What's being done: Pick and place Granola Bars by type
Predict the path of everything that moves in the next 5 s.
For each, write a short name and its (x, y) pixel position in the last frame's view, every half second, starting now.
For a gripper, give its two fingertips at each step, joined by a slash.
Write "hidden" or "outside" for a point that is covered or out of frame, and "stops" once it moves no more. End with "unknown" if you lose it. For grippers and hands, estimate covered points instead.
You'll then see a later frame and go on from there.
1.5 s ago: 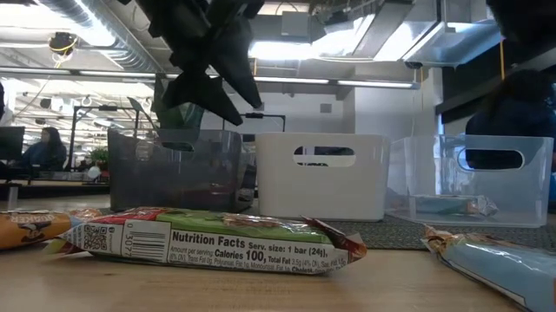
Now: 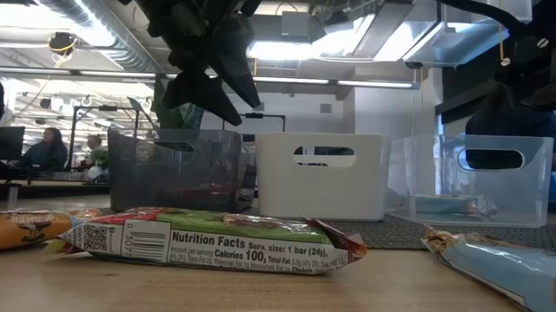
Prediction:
thin blue and orange granola bar: hidden hidden (513, 48) (469, 63) (434, 98) (431, 137) (437, 165) (437, 185) (437, 190) stops
robot's left gripper: (240, 124)/(255, 107) (235, 82)/(247, 60) (196, 61)/(200, 30) (136, 23)/outside (58, 26)/outside (29, 78)/outside (70, 84)/(50, 37) (89, 84)/(78, 42) (91, 85)/(85, 44) (95, 91)/(79, 34) (95, 90)/(80, 30)
robot's right gripper: outside outside outside (451, 72)/(461, 72) (408, 112)/(416, 110) (430, 145)/(434, 139) (433, 170)/(438, 164) (421, 179)/(428, 175) (435, 149)/(441, 142) (449, 66)/(450, 80) outside

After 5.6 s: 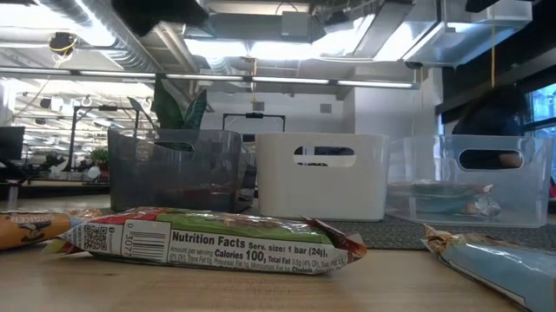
thin blue and orange granola bar: (437, 190) (437, 190) (437, 190) (437, 190) (437, 190) (437, 190) (437, 190) (437, 190) (436, 191) (433, 195) (429, 199)
green and red granola bar: (208, 241) (208, 241) (208, 241) (208, 240) (208, 195) (207, 139) (208, 107) (190, 164) (185, 185) (184, 188) (183, 191)
robot's left gripper: (204, 21)/outside (219, 141)/(170, 126) (189, 239)/(129, 265) (180, 243)/(139, 261) (166, 213)/(133, 216) (199, 59)/(198, 48) (191, 111)/(203, 104) (185, 159)/(197, 157) (184, 160)/(198, 158) (200, 120)/(217, 109) (205, 83)/(211, 68)
robot's right gripper: outside/(474, 13) outside/(475, 16) outside/(477, 18) outside/(477, 19) outside/(477, 19) outside/(477, 19) outside/(482, 19) outside/(494, 45) outside/(540, 52) outside (456, 11)/(525, 79)

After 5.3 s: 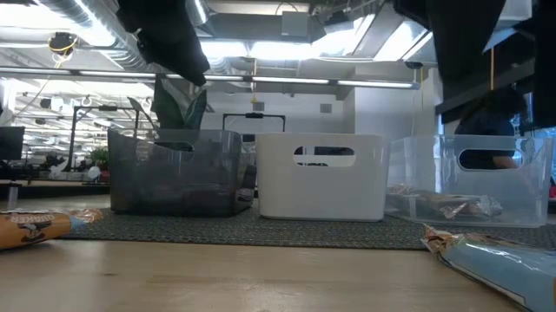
light blue granola bar with orange ends: (501, 269) (501, 269) (509, 269) (513, 247) (489, 161) (422, 52) (446, 123) (459, 162) (461, 180) (452, 201) (452, 202)
robot's left gripper: (204, 84)/(206, 71) (196, 88)/(195, 77) (193, 85)/(191, 74) (193, 85)/(191, 74) (193, 85)/(191, 74) (189, 86)/(186, 73) (182, 86)/(182, 69) (177, 85)/(178, 65) (171, 86)/(171, 62) (149, 82)/(138, 44) (82, 59)/outside
robot's right gripper: (458, 83)/(554, 125) (479, 267)/outside (508, 300)/outside outside outside (389, 56)/(410, 61) (436, 123)/(449, 118) (444, 172)/(454, 166) (443, 177)/(453, 169) (436, 146)/(450, 137) (353, 6)/(366, 35)

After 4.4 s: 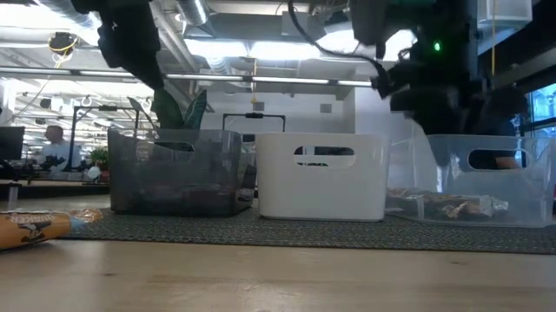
orange and blue granola bar with logo: (39, 228) (39, 228) (39, 228) (39, 228) (32, 226) (26, 224) (25, 224) (48, 132) hidden hidden hidden
robot's left gripper: (159, 87)/(153, 52) (95, 52)/outside (63, 128)/(21, 93) (26, 172)/outside outside outside outside outside outside outside outside
robot's right gripper: (444, 165)/(459, 153) (367, 29)/(382, 50) (355, 11)/(366, 38) (362, 19)/(372, 42) (364, 18)/(373, 42) (365, 19)/(373, 42) (372, 16)/(378, 42) (370, 7)/(375, 37) outside outside outside

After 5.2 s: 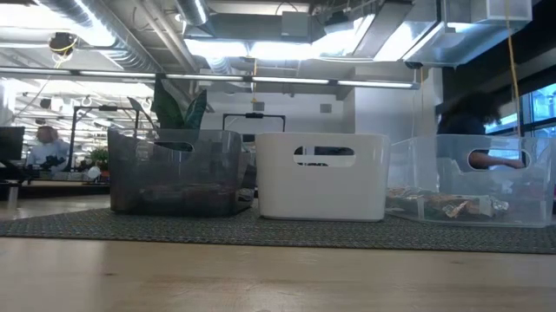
orange and blue granola bar with logo: hidden hidden hidden (415, 102) (438, 141) (417, 179) (420, 184) stops
robot's left gripper: outside outside outside outside (266, 3)/outside (272, 43)/(279, 33) (271, 50)/(277, 43) (271, 51)/(274, 50) (277, 56)/(286, 50) (279, 87)/(295, 78) (272, 161)/(292, 155)
robot's right gripper: outside outside outside (422, 118)/(429, 118) (448, 156)/(455, 155) (419, 156)/(430, 157) (425, 118)/(438, 121) (420, 78)/(430, 84) (403, 88)/(407, 93) (395, 74)/(396, 83) (407, 66)/(408, 75)

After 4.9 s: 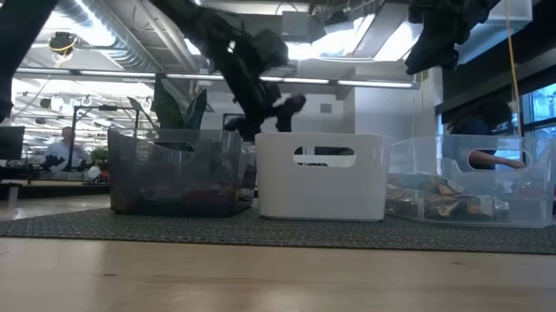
blue and white granola bar: hidden hidden hidden hidden hidden hidden hidden (323, 101) (311, 143) (320, 153) hidden
robot's left gripper: (273, 150)/(292, 145) (273, 181)/(293, 176) (267, 194)/(289, 191) (263, 204)/(284, 202) (271, 200)/(281, 200) (279, 174)/(287, 173) (319, 94)/(324, 87) (325, 101)/(333, 92) (309, 146)/(320, 140) (317, 154)/(328, 148) (315, 147)/(334, 133)
robot's right gripper: (407, 66)/(408, 75) (410, 68)/(410, 77) (410, 68)/(410, 77) (415, 71)/(414, 80) (417, 73)/(417, 81) (416, 72)/(415, 80) (392, 56)/(391, 63) (374, 36)/(373, 41) stops

